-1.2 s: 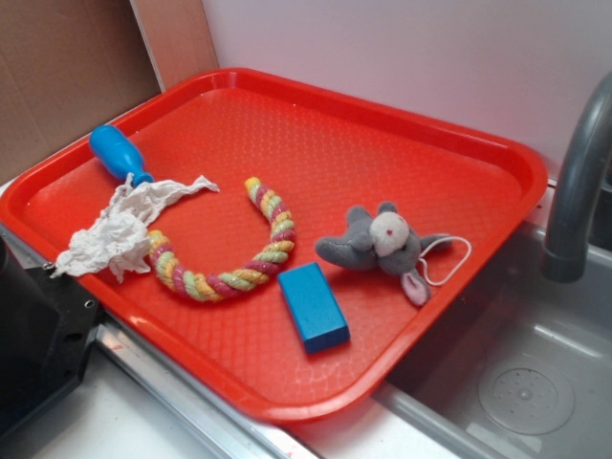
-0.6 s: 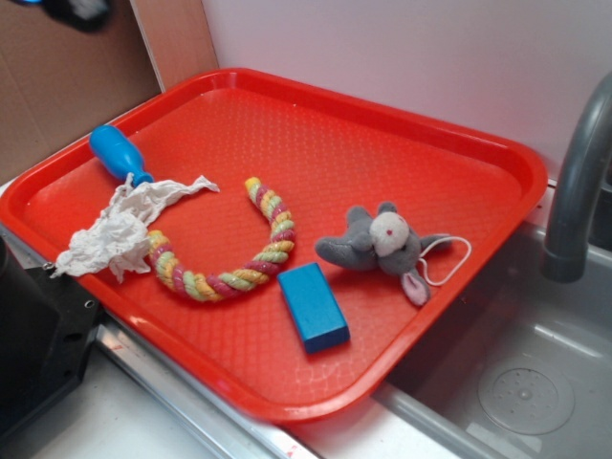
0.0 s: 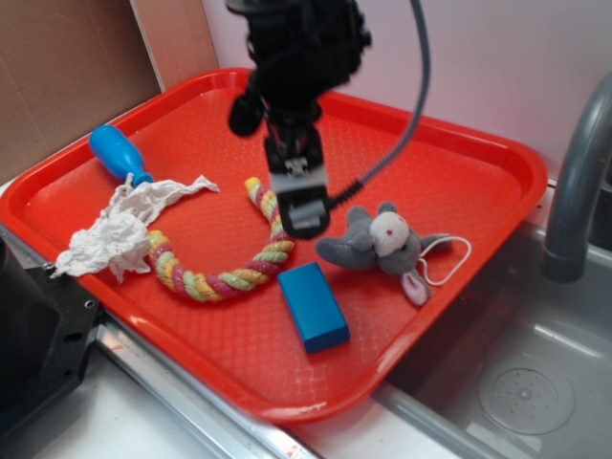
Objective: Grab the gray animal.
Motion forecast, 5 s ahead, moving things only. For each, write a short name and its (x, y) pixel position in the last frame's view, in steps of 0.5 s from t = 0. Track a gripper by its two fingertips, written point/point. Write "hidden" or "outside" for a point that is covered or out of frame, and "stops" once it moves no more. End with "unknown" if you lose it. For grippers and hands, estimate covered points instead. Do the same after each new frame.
gray plush animal: (383, 247) (388, 246) (409, 242) (412, 241) (404, 241) (404, 241) (407, 242) (417, 245) stops
black robot gripper: (307, 230)/(304, 164) (342, 263)/(348, 198) (376, 279)/(386, 214) (320, 224)/(326, 162) (205, 122)/(199, 65) (269, 197)/(284, 131) (325, 256)/(350, 187) (358, 281)/(392, 213) (348, 254)/(390, 184) (324, 202)/(380, 130) (354, 254)/(424, 189)

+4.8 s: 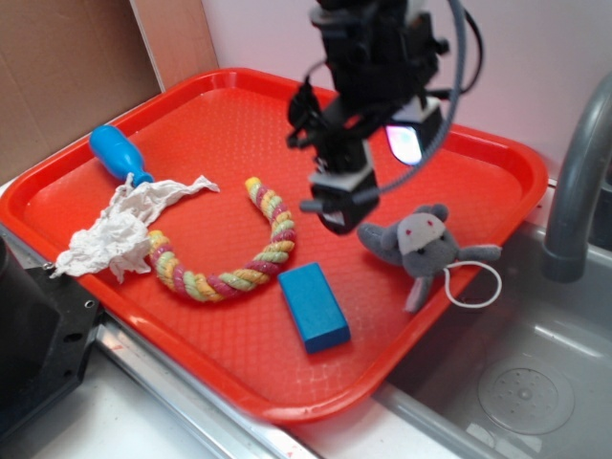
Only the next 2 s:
gray plush animal: (419, 246) (418, 243) (402, 249) (277, 116) hidden
black robot gripper: (339, 228)/(409, 161) (368, 284)/(434, 222) (362, 301)/(417, 239) (261, 171)/(289, 120) outside

